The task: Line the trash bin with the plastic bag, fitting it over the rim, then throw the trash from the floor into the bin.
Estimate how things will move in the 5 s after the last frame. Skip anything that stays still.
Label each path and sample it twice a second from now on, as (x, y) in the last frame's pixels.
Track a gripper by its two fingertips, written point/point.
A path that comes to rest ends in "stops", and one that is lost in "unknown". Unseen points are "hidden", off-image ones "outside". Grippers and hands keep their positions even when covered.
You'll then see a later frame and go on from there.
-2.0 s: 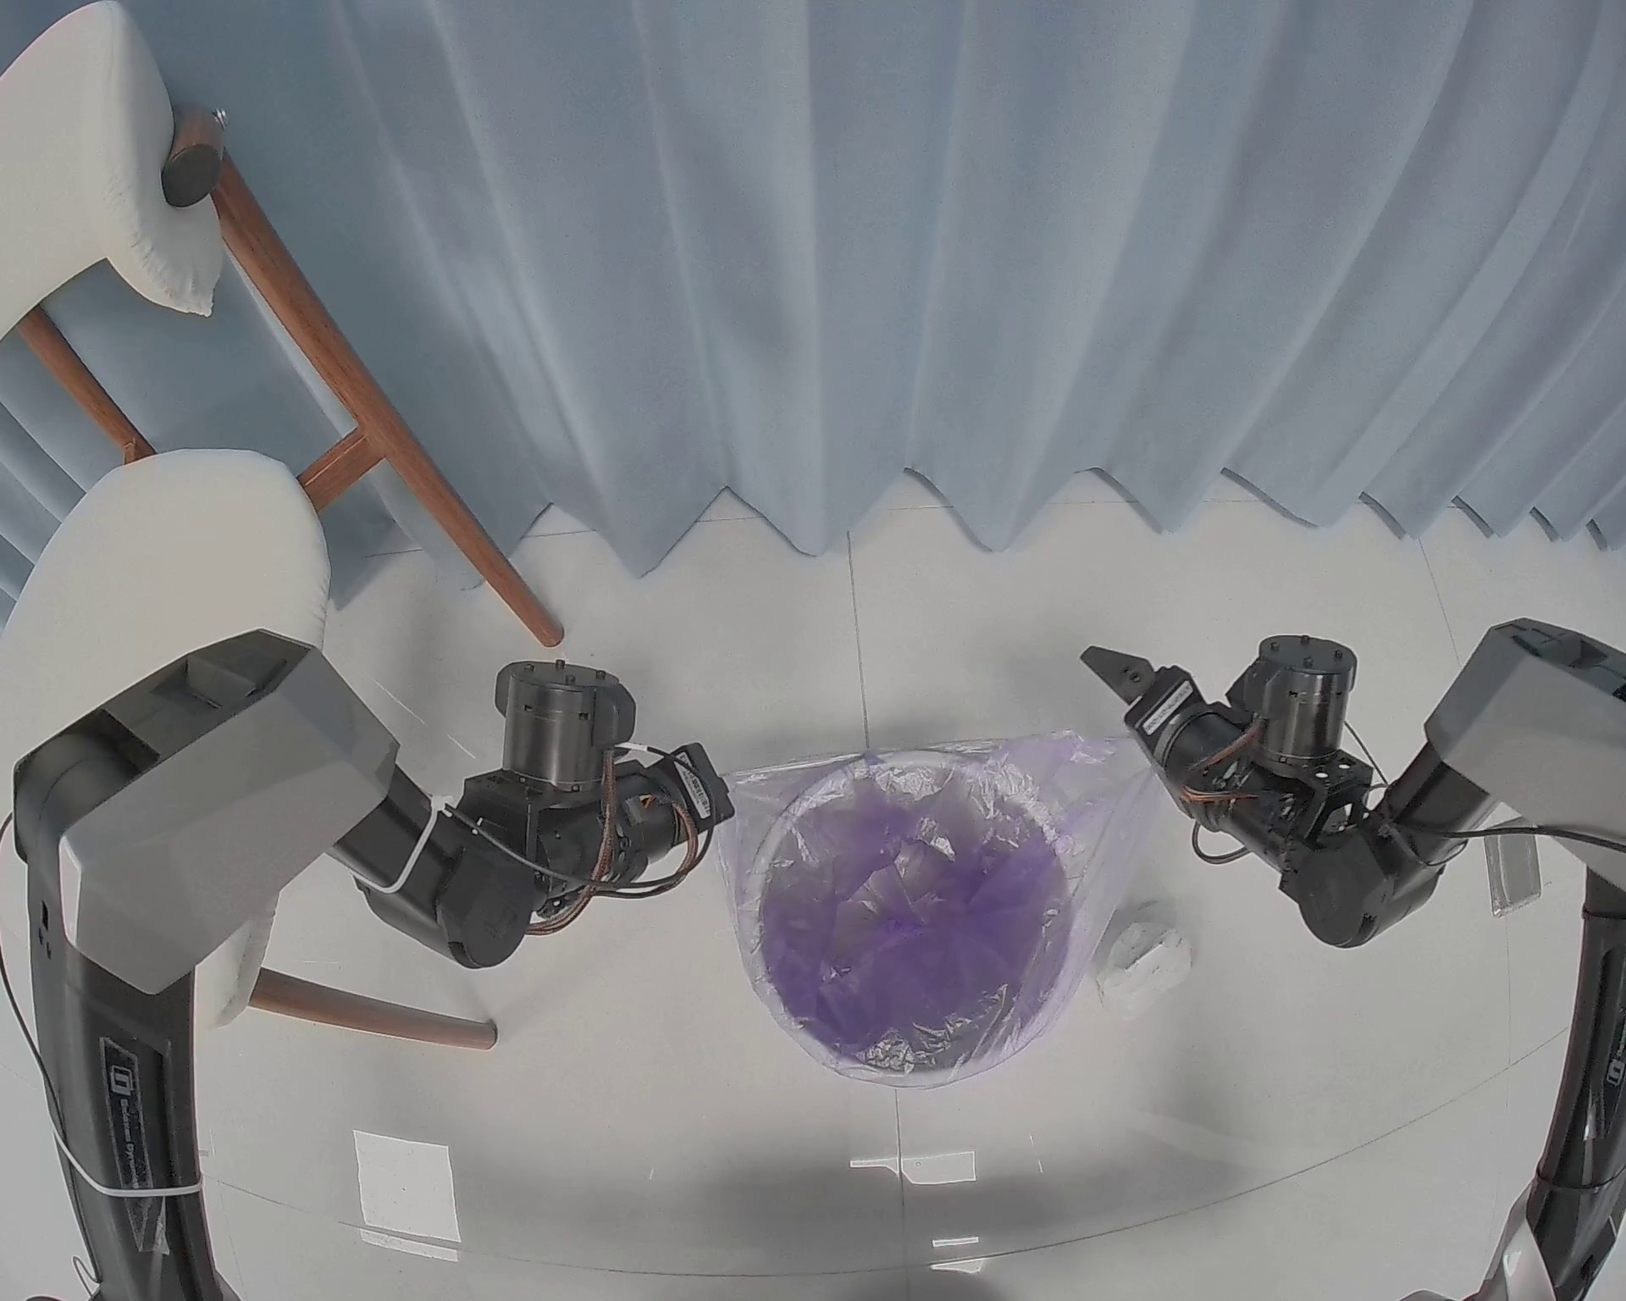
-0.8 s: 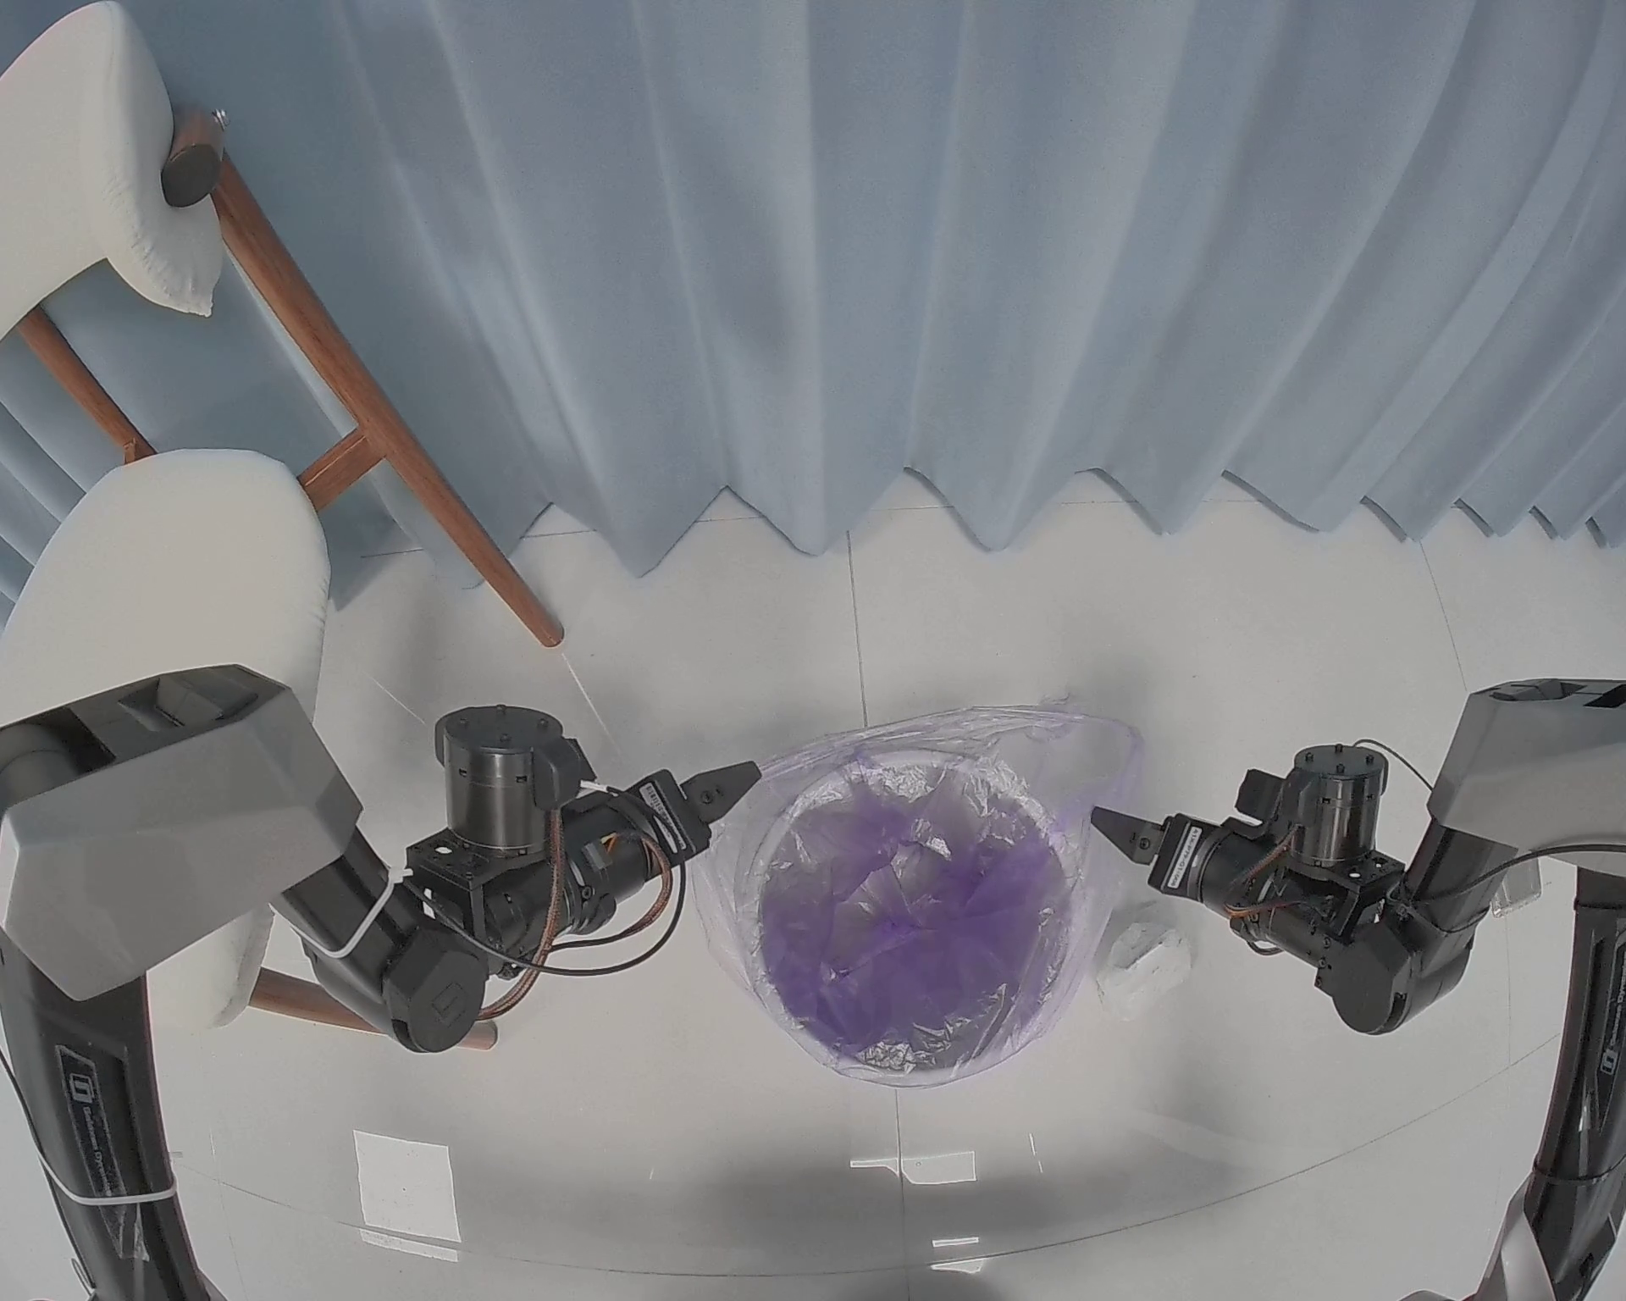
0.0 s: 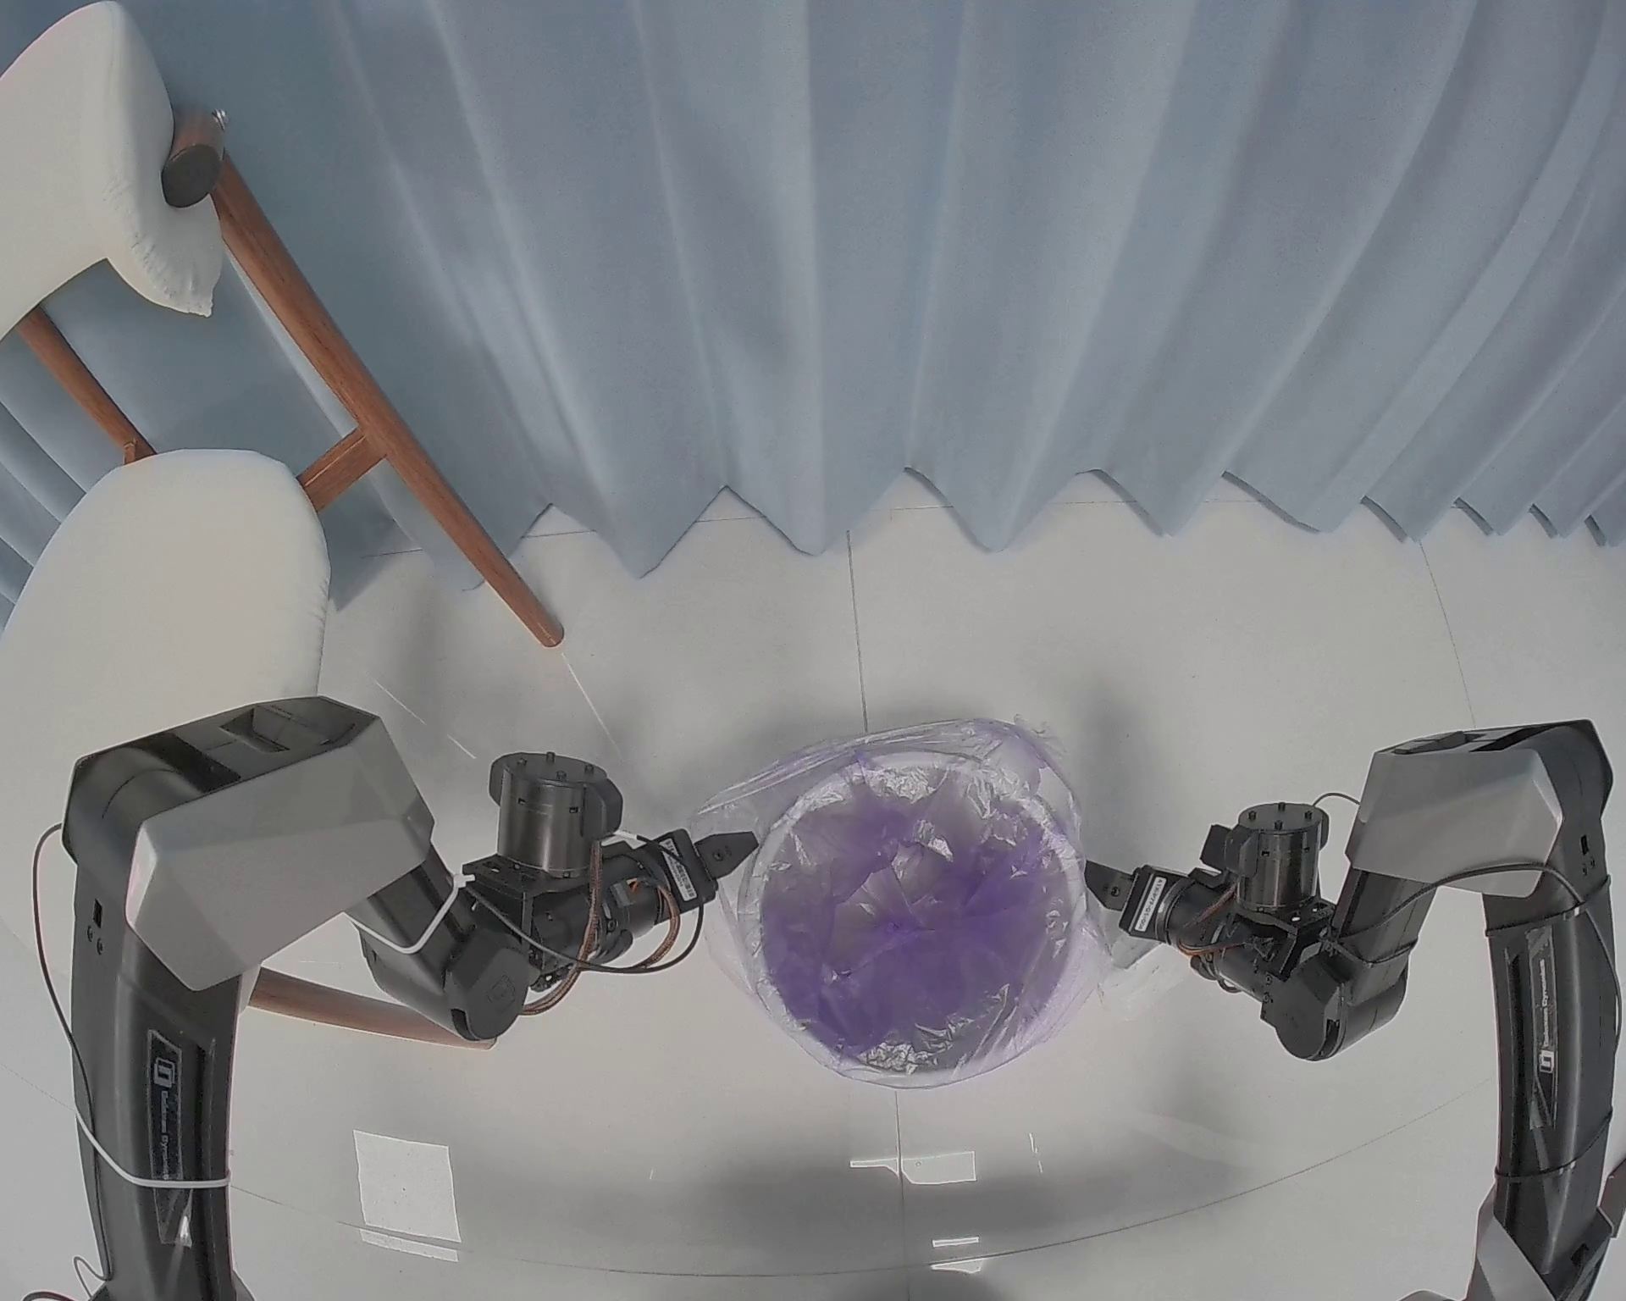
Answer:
purple plastic bag: (907, 905) (905, 915) (907, 915) (907, 915) (906, 904) (905, 855) (905, 822) (905, 789) (907, 780) (912, 775) (916, 769)
round white trash bin: (915, 920) (917, 920) (916, 920) (915, 920) (914, 909) (912, 857) (912, 825) (912, 792) (915, 781) (919, 776) (924, 771)
crumpled white tissue: (1143, 963) (1143, 963) (1143, 963) (1143, 963) (1143, 956) (1140, 923) (1138, 898) (1136, 874) stops
robot's left gripper: (655, 887)/(748, 845) (622, 926)/(712, 882) (644, 911)/(739, 867) (598, 937)/(696, 886) (596, 1022)/(702, 987) (622, 1083)/(731, 1063) (695, 1002)/(791, 953) (718, 1002)/(798, 938) (703, 983)/(782, 916) (725, 956)/(804, 887) (729, 965)/(813, 898)
robot's right gripper: (1085, 871)/(1167, 888) (1090, 894)/(1173, 912) (1106, 879)/(1188, 902) (1208, 867)/(1283, 907) (1328, 865)/(1397, 913) (1379, 831)/(1444, 887) (1379, 826)/(1444, 882) (1387, 820)/(1451, 877) (1387, 820)/(1452, 877) (1389, 820)/(1454, 877) (1376, 833)/(1446, 885)

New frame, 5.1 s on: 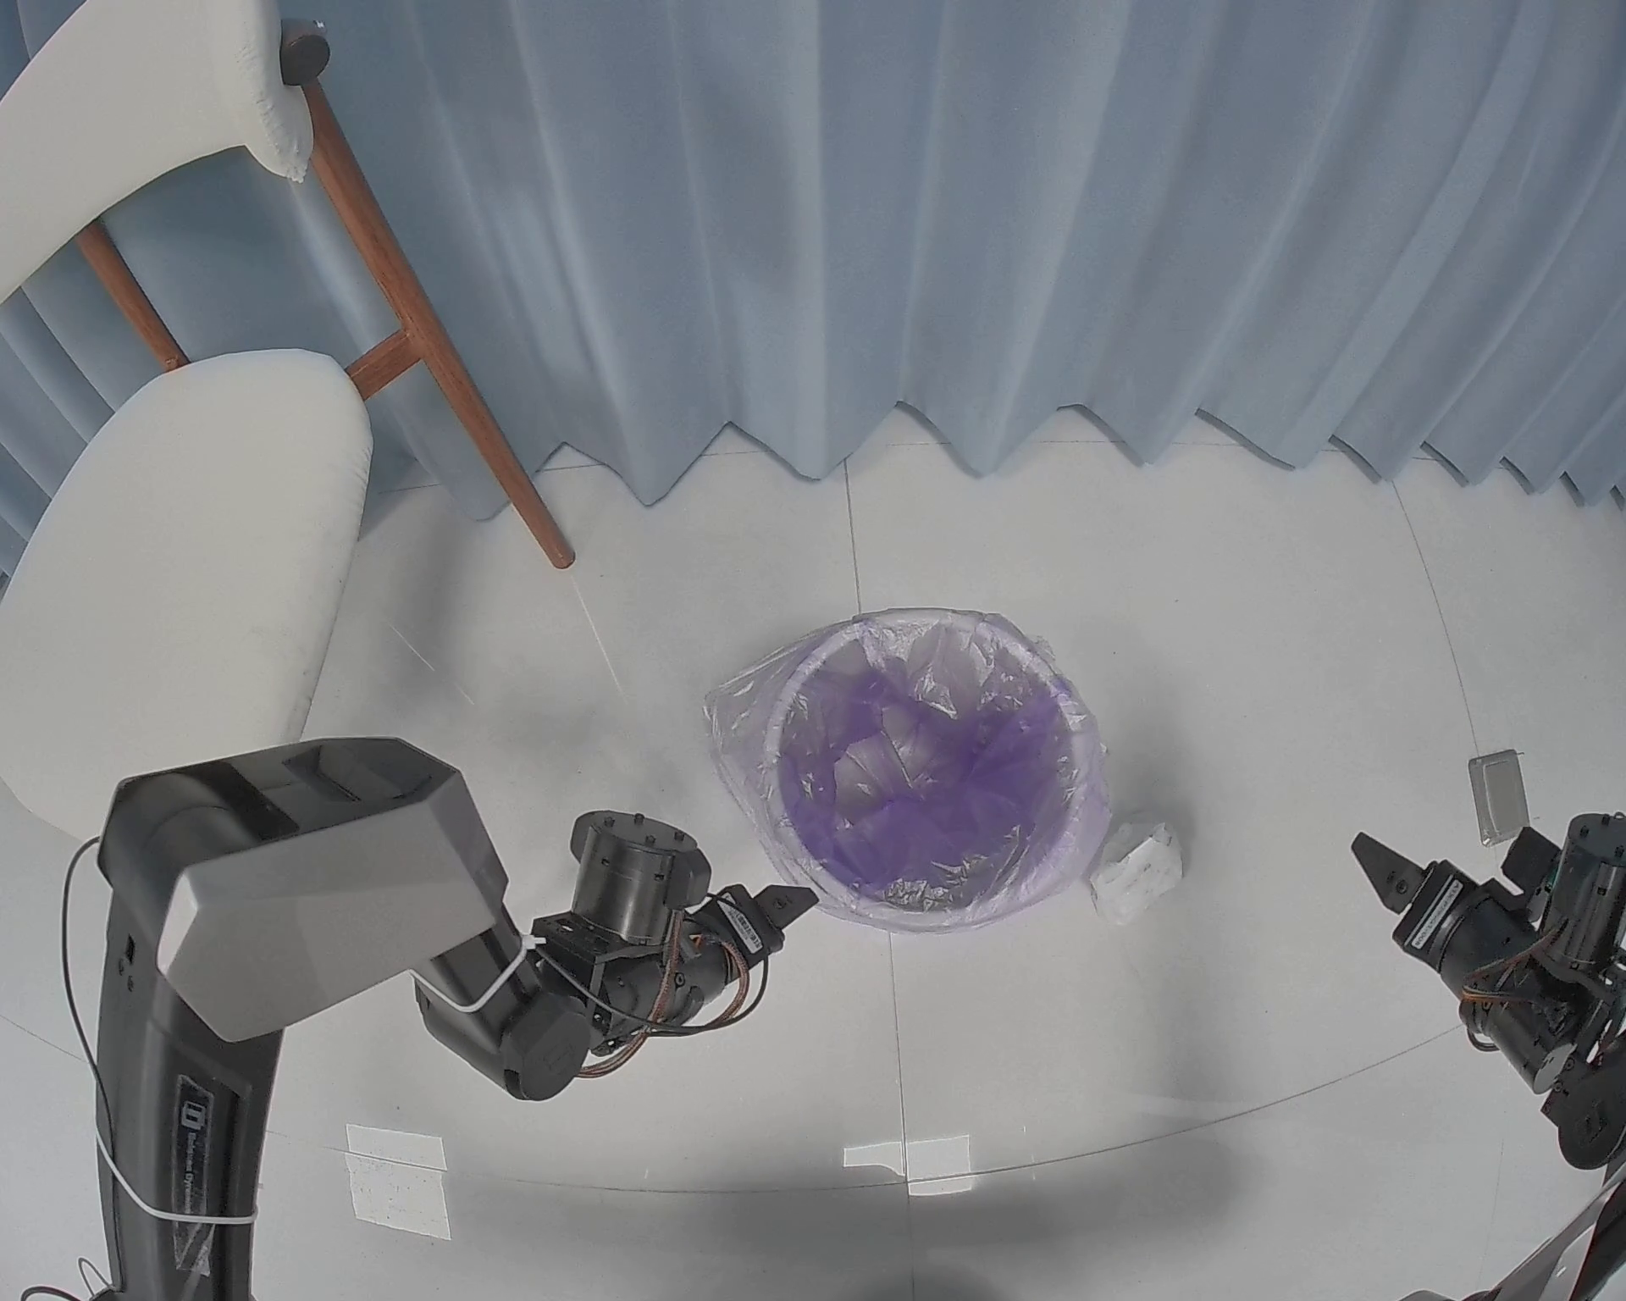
robot's left gripper: (722, 969)/(808, 902) (620, 909)/(709, 821) (406, 812)/(463, 706) (356, 791)/(404, 682) (352, 791)/(399, 680) (350, 779)/(397, 667) (350, 768)/(396, 655) (349, 772)/(396, 659) (343, 780)/(390, 668) (262, 765)/(294, 648) (220, 778)/(243, 662)
robot's right gripper: (1361, 848)/(1434, 893) (1230, 884)/(1319, 908) (1039, 918)/(1146, 923) (1002, 867)/(1112, 877) (1006, 856)/(1114, 865) (1030, 870)/(1138, 879) (1072, 888)/(1180, 895) (1081, 891)/(1187, 898) (1064, 845)/(1166, 859) (1045, 869)/(1143, 872) (1061, 854)/(1158, 866)

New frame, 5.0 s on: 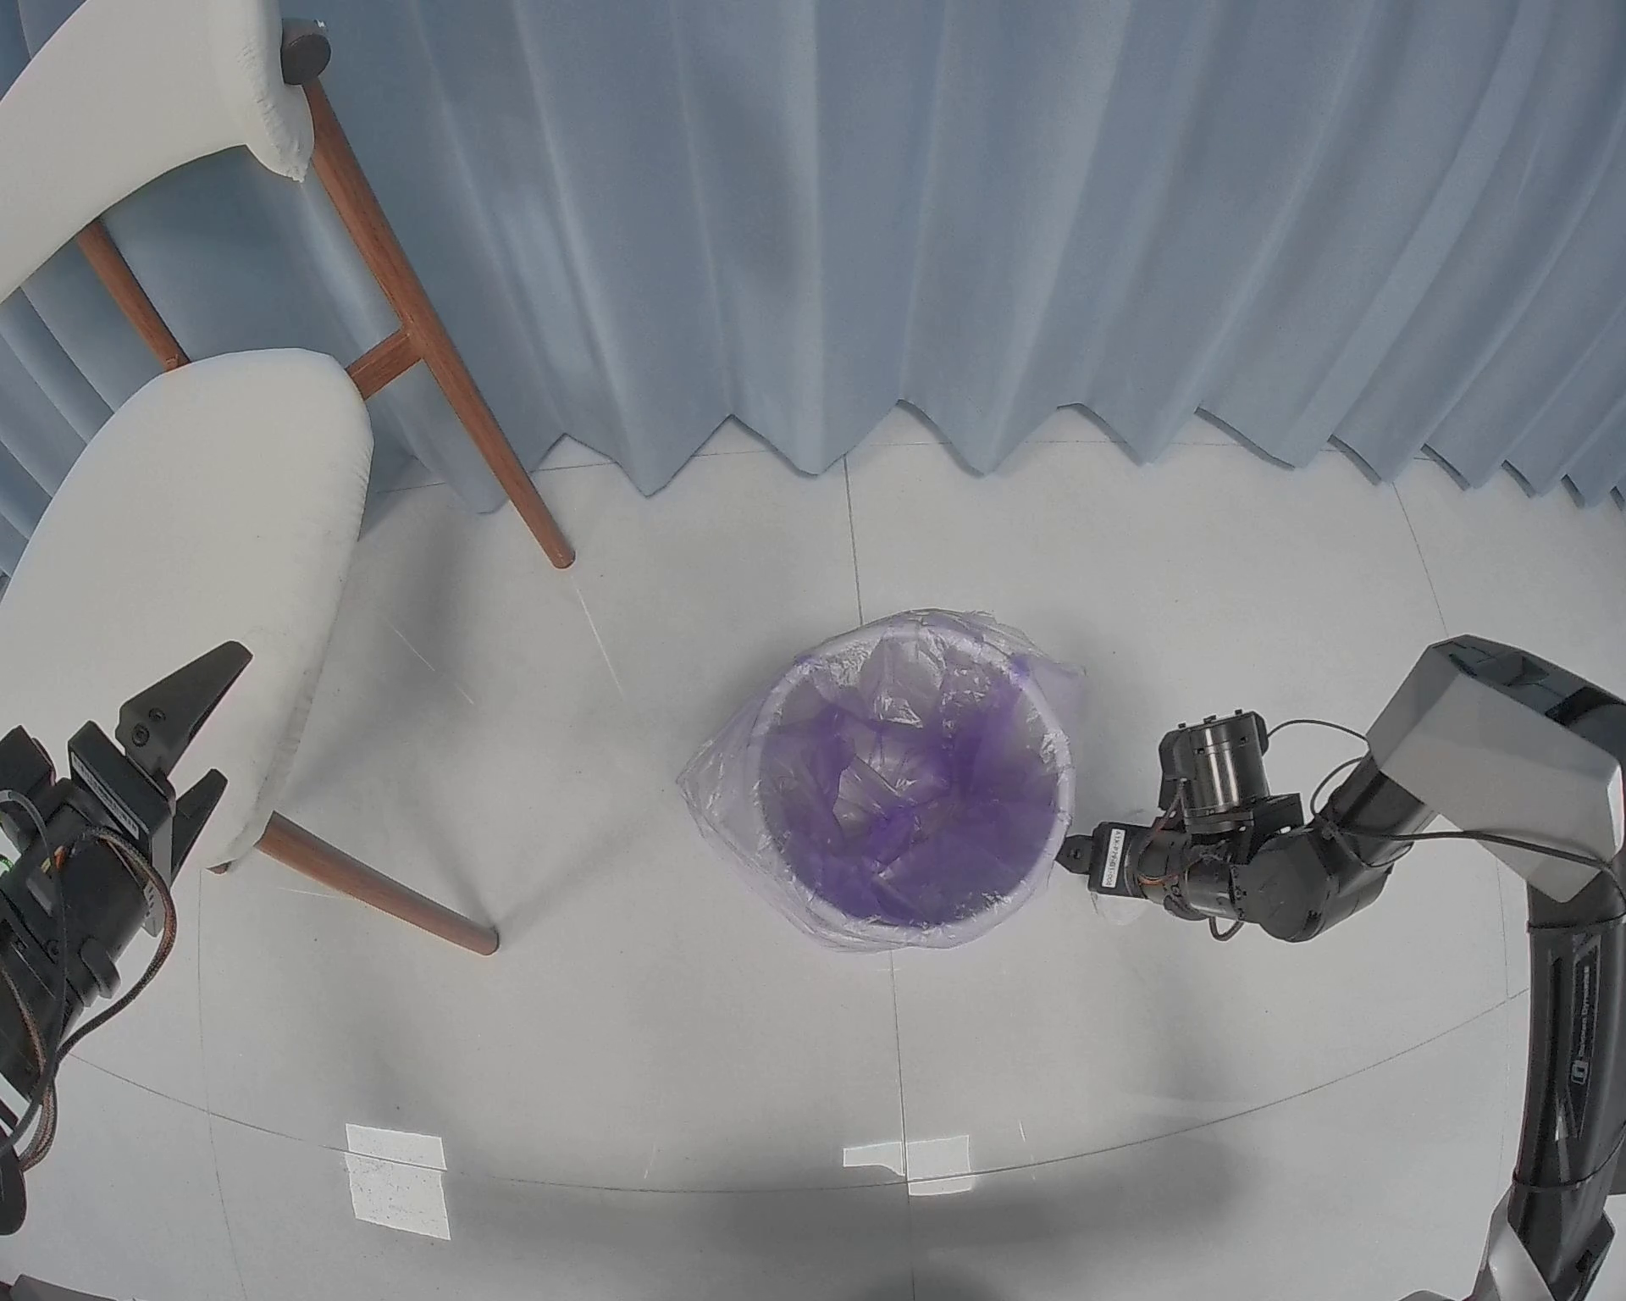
crumpled white tissue: (1136, 869) (1136, 869) (1136, 869) (1136, 869) (1136, 869) (1135, 873) (1145, 878) (1196, 829) (1202, 754) (1209, 678) (1070, 664)
robot's left gripper: (220, 778)/(243, 662) (201, 831)/(218, 718) (207, 818)/(220, 708) (208, 789)/(222, 675) (193, 777)/(213, 666) (178, 776)/(200, 669) (172, 774)/(195, 665) (175, 766)/(204, 664) (194, 766)/(233, 676) (173, 758)/(224, 682) (104, 827)/(181, 816)
robot's right gripper: (1061, 854)/(1158, 866) (1182, 851)/(1273, 883) (1246, 792)/(1330, 821) (1181, 777)/(1264, 783) (1119, 830)/(1200, 826) (1107, 859)/(1186, 854) (1133, 869)/(1146, 868) (1214, 837)/(1223, 838) (1316, 835)/(1325, 837) (1207, 666)/(1218, 666) (1058, 632)/(1070, 629)

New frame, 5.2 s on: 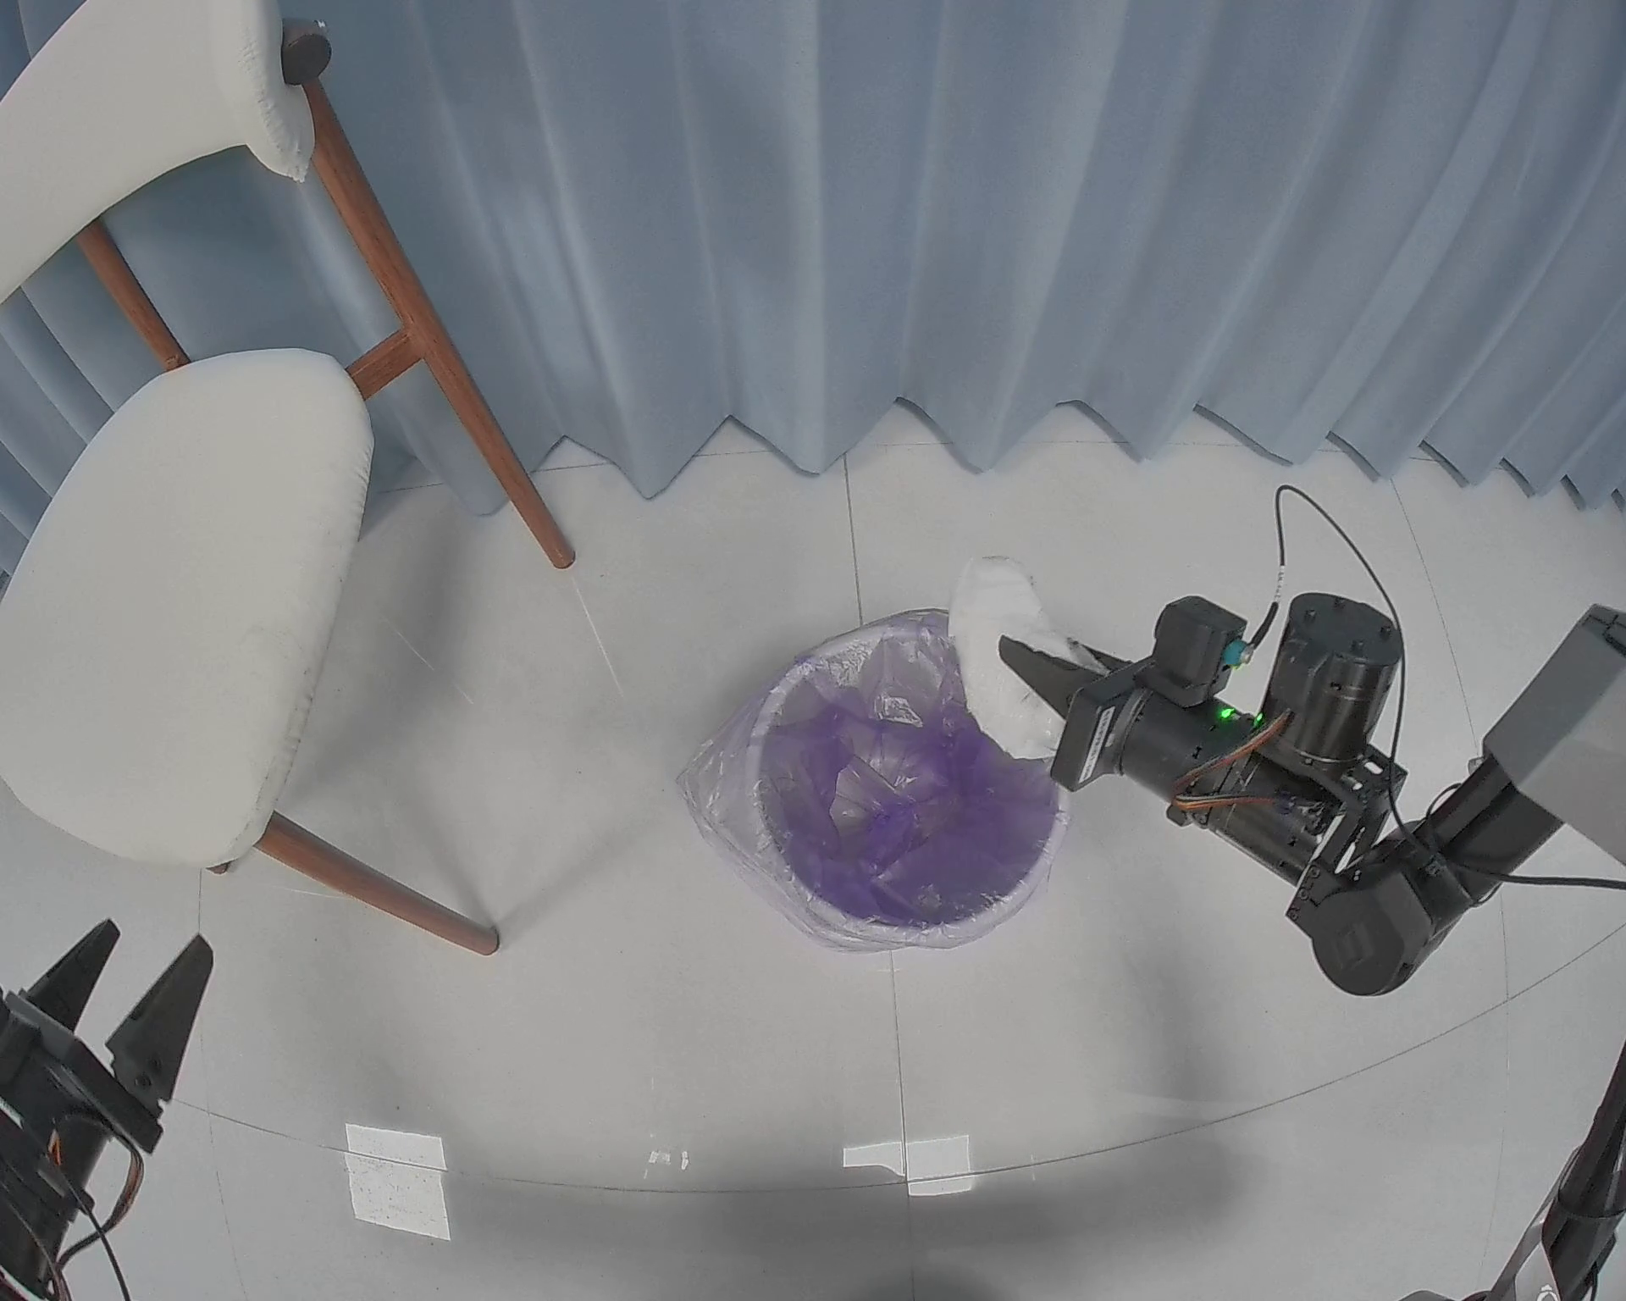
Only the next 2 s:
crumpled white tissue: (1014, 658) (961, 712) (919, 761) (915, 793) (910, 825)
robot's left gripper: (116, 931)/(204, 951) (107, 1086)/(224, 1154) (72, 1091)/(183, 1146) stops
robot's right gripper: (1008, 652)/(1019, 648) (928, 742)/(939, 736) (916, 753)/(928, 748) (893, 723)/(991, 683) (1163, 586)/(1256, 573)

